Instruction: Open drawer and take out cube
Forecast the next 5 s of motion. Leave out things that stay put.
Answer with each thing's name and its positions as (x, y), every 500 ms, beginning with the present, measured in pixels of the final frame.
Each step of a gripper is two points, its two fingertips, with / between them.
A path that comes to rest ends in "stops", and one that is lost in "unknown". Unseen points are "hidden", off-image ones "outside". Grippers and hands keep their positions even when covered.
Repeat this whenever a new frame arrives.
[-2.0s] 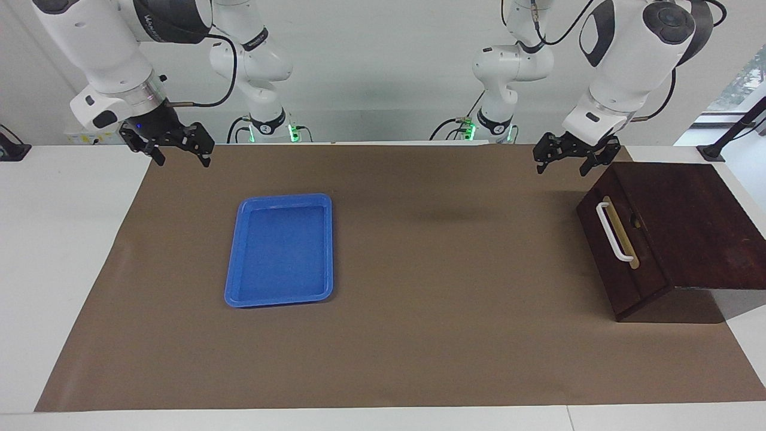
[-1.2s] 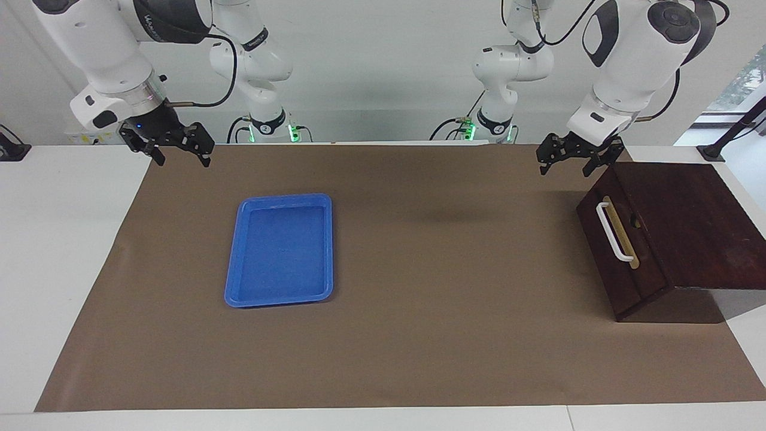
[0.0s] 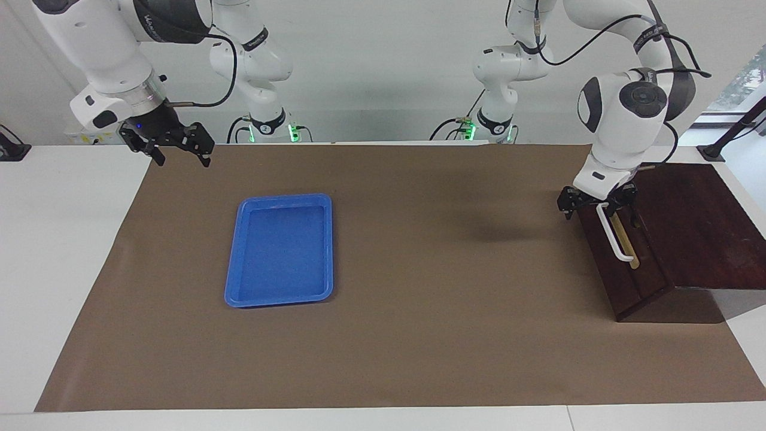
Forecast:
wooden drawer with white handle: (655, 236) (655, 236) (647, 236) (639, 236) (616, 236) stops
yellow cube: hidden hidden hidden (628, 229) (607, 229) stops
robot's left gripper: (570, 217)/(609, 214) (575, 232)/(612, 229) (572, 233)/(608, 230) (548, 234)/(585, 233) (532, 231)/(568, 232) (531, 227)/(568, 227) (531, 206)/(570, 206) (573, 205)/(603, 189) (615, 213)/(622, 187) (624, 219)/(618, 190) (621, 229)/(613, 199)

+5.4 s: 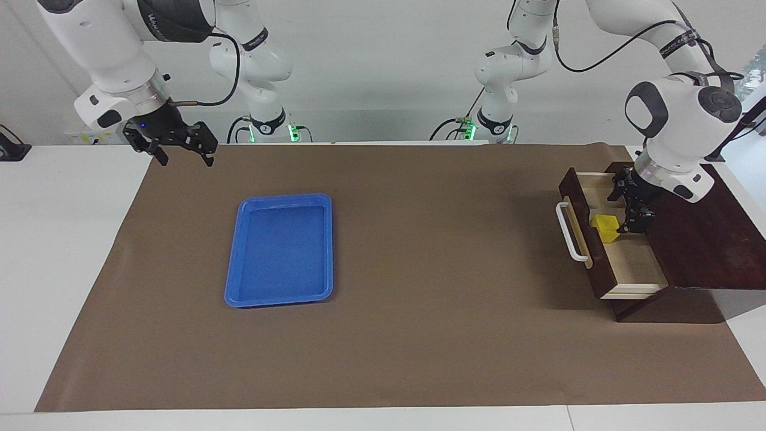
yellow cube: (606, 229) (606, 229) (606, 229) (606, 229) (606, 228) (607, 227) (611, 220) (582, 200) (479, 195) (436, 204) (431, 206)
robot's left gripper: (623, 230)/(613, 201) (622, 231)/(612, 202) (622, 234)/(609, 205) (618, 240)/(603, 210) (620, 239)/(604, 211) (615, 236)/(606, 218) (631, 228)/(621, 210) (599, 208)/(592, 188) (492, 204)/(489, 185) (446, 212)/(442, 195) (444, 215)/(439, 197)
robot's right gripper: (166, 162)/(209, 163) (166, 162)/(209, 163) (167, 162)/(209, 163) (167, 162)/(210, 163) (167, 162)/(210, 162) (167, 161)/(210, 162) (167, 161)/(210, 162) (167, 162)/(210, 162) (203, 162)/(237, 168) (263, 181)/(275, 203) (323, 199)/(327, 228)

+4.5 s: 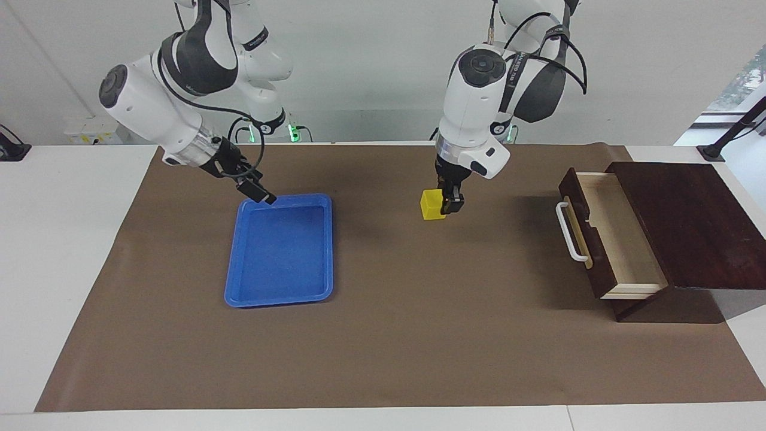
yellow cube: (433, 205) (431, 206) (433, 210) (433, 211) (433, 212) (433, 212) (433, 212) (430, 211) (428, 211) (423, 212) (410, 215)
robot's left gripper: (446, 213)/(441, 195) (444, 215)/(439, 197) (446, 217)/(441, 199) (446, 219)/(441, 201) (446, 219)/(441, 202) (445, 219)/(440, 202) (445, 219)/(439, 202) (442, 218)/(436, 200) (443, 218)/(437, 199) (469, 224)/(458, 194) (518, 237)/(510, 205)
robot's right gripper: (268, 183)/(279, 206) (325, 199)/(329, 228) (363, 214)/(367, 246) (400, 213)/(405, 244) (414, 208)/(421, 239) (418, 199)/(427, 229) (422, 193)/(433, 222) (423, 203)/(430, 221) (424, 203)/(430, 220) (416, 205)/(422, 223) (401, 210)/(406, 229)

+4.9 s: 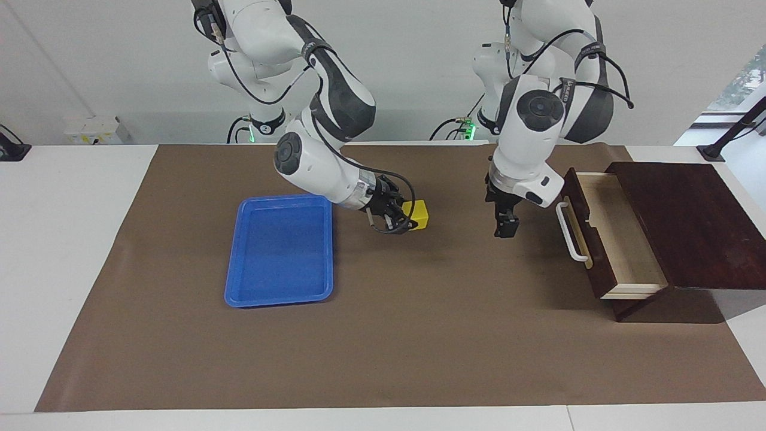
wooden drawer with white handle: (615, 236) (615, 236) (615, 236) (627, 236) (655, 236) stops
yellow cube: (415, 214) (372, 223) (332, 239) (296, 257) (276, 275) (266, 274) (265, 268) (272, 253) (273, 245) stops
robot's left gripper: (510, 236)/(502, 204) (556, 240)/(550, 208) (579, 245)/(575, 213) (602, 246)/(599, 214) (630, 245)/(626, 214) (620, 243)/(617, 213) (559, 217)/(572, 192) (516, 184)/(550, 173) (506, 171)/(546, 173) stops
robot's right gripper: (404, 209)/(409, 228) (367, 216)/(371, 236) (329, 231)/(330, 251) (285, 254)/(283, 275) (275, 266)/(273, 286) (264, 265)/(262, 284) (262, 263)/(261, 281) (270, 244)/(270, 262) (273, 229)/(275, 245) (274, 235)/(275, 251) (273, 234)/(275, 252)

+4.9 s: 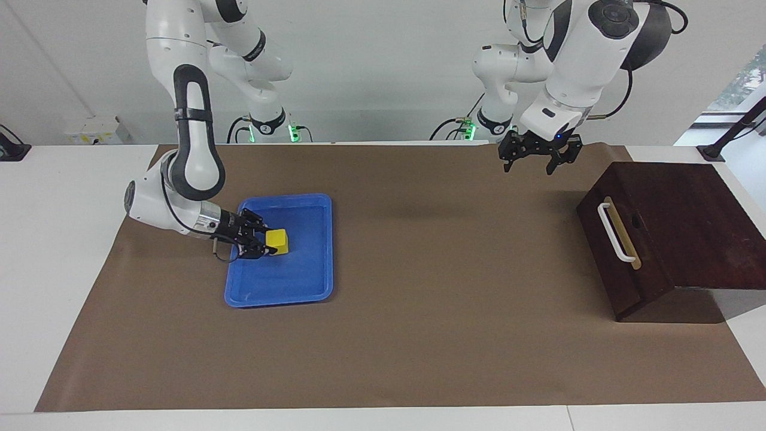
robot's right gripper: (274, 235)/(275, 251) (270, 228)/(271, 255) (262, 221)/(265, 247) (252, 214)/(257, 240) (244, 213)/(250, 238) (233, 211)/(241, 236) (214, 200)/(233, 221) (187, 179)/(221, 188) (165, 131)/(209, 131) (175, 121)/(219, 120) (170, 154)/(213, 154)

